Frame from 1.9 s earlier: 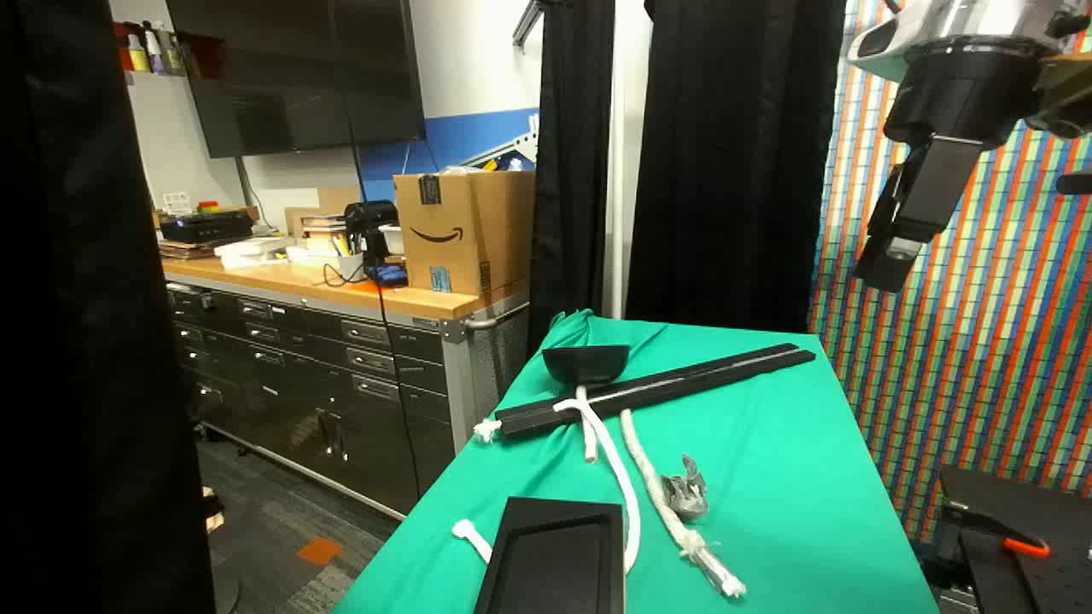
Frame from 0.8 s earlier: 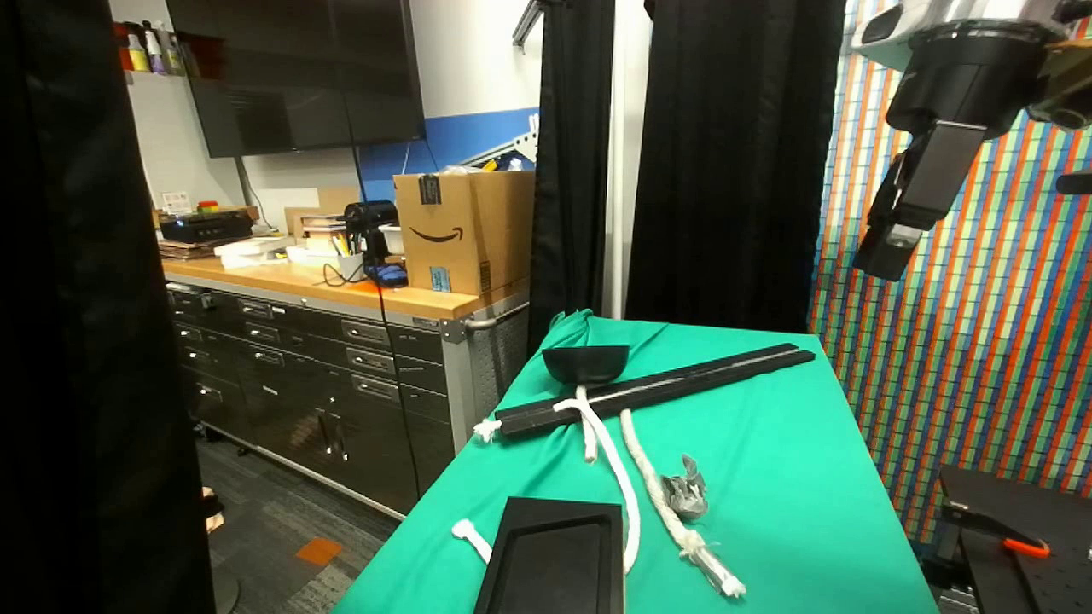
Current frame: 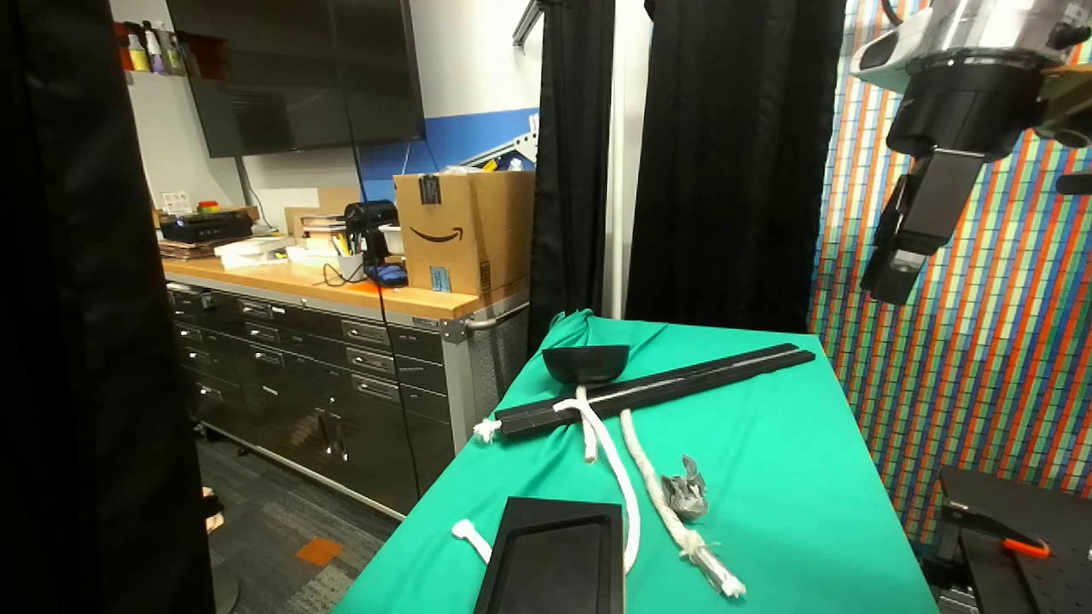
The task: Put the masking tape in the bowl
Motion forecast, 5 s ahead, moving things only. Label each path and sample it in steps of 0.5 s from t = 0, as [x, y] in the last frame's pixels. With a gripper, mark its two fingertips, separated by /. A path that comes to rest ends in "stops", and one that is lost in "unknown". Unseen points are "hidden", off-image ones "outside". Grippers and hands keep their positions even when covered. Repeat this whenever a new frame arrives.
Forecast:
gripper: [872, 290]/[886, 302] [917, 374]/[920, 395] [903, 475]/[880, 503] [883, 528]/[847, 563] [913, 582]/outside outside outside [846, 602]/outside [852, 609]/outside outside outside

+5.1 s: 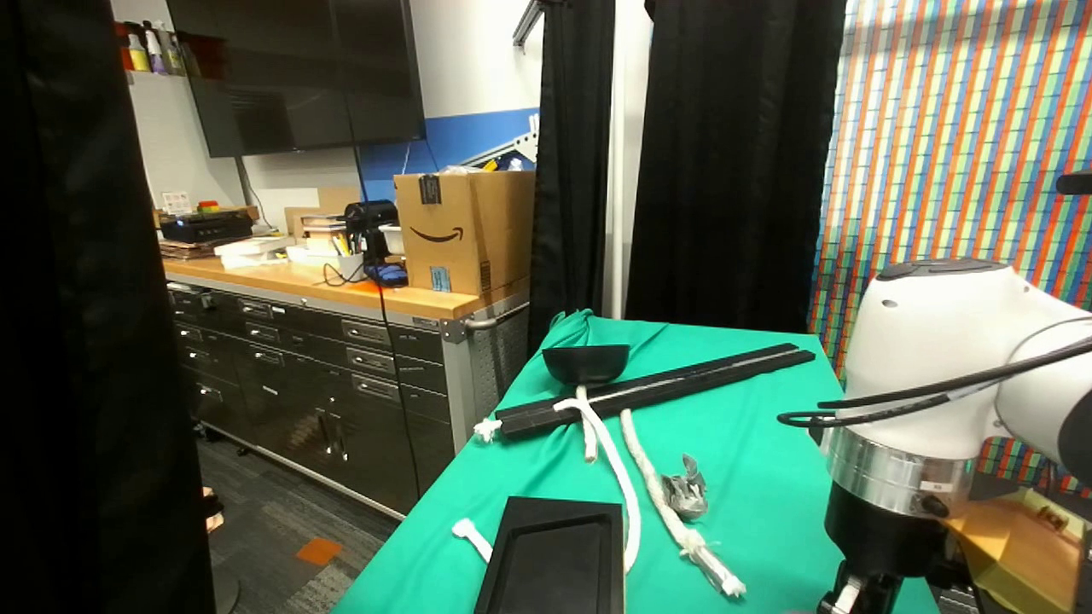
roll of grey tape: hidden [827, 609] [838, 537] [774, 327] [694, 211] [627, 183] [591, 195] [581, 232] [579, 270] [583, 290] [585, 304]
gripper: outside outside [847, 528]/[843, 534] [790, 325]/[785, 327] [711, 214]/[705, 213] [648, 196]/[641, 195] [610, 201]/[603, 201] [602, 242]/[596, 241] [602, 277]/[595, 277] [604, 297]/[598, 297] [608, 308]/[602, 309]

